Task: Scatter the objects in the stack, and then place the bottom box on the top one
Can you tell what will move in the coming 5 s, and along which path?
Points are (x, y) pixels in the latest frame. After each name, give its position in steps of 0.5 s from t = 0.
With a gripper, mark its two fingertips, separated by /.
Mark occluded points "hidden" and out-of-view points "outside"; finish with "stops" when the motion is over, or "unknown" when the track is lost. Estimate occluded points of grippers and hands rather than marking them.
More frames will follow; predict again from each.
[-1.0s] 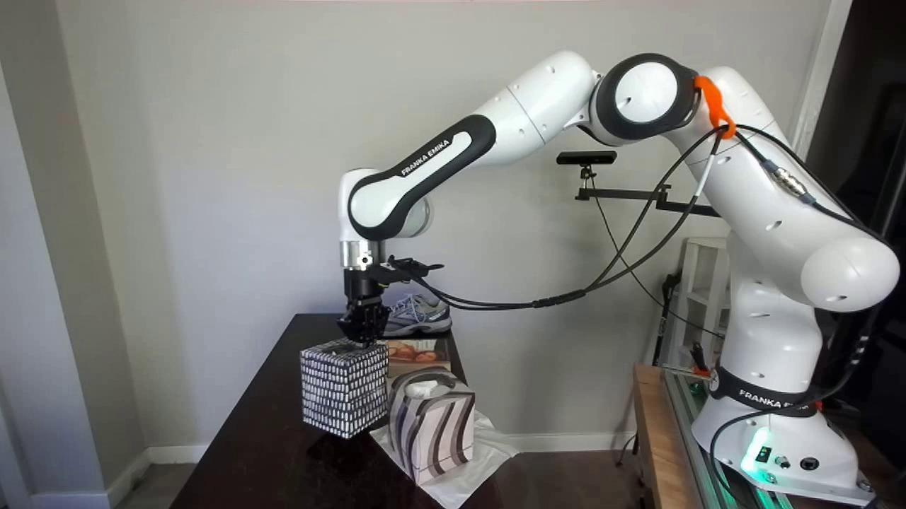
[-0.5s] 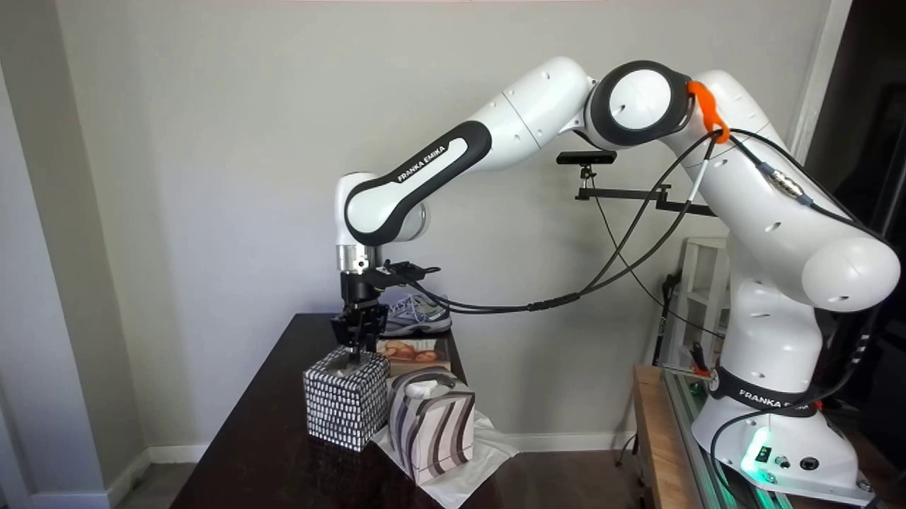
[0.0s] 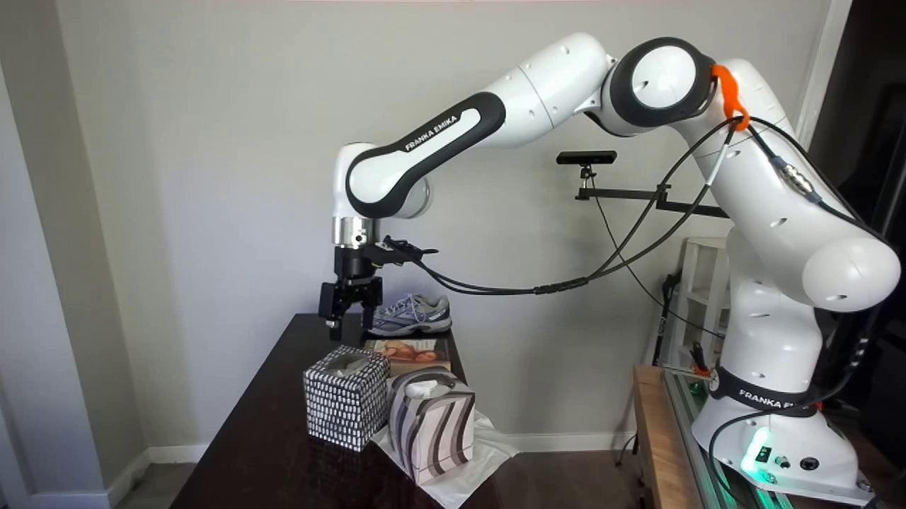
brown and cream striped tissue box: (432, 426) (432, 426) (432, 426) (432, 426) (432, 426) (430, 420) (428, 420) (410, 389) (393, 348) (374, 332) (355, 332)
gripper: (368, 328)/(338, 338) (394, 329)/(382, 340) (424, 347)/(423, 359) (431, 356)/(434, 371) (428, 365)/(431, 379) (430, 374)/(431, 380) (428, 375)/(428, 379) (412, 350)/(412, 352) (403, 310)/(403, 311) (393, 293)/(391, 293) (381, 301)/(378, 302)

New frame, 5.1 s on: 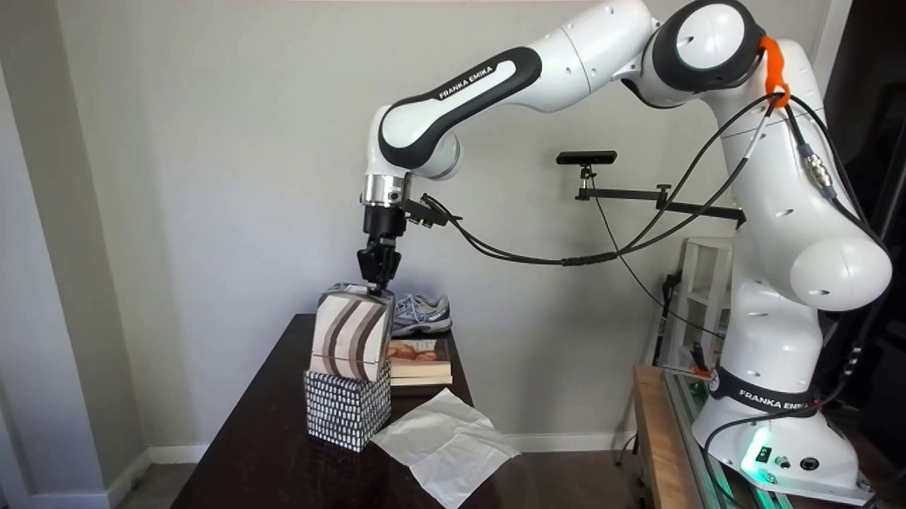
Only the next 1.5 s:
gripper: (380, 301)/(376, 302) (373, 299)/(365, 300) (375, 290)/(353, 294) (373, 280)/(347, 283)

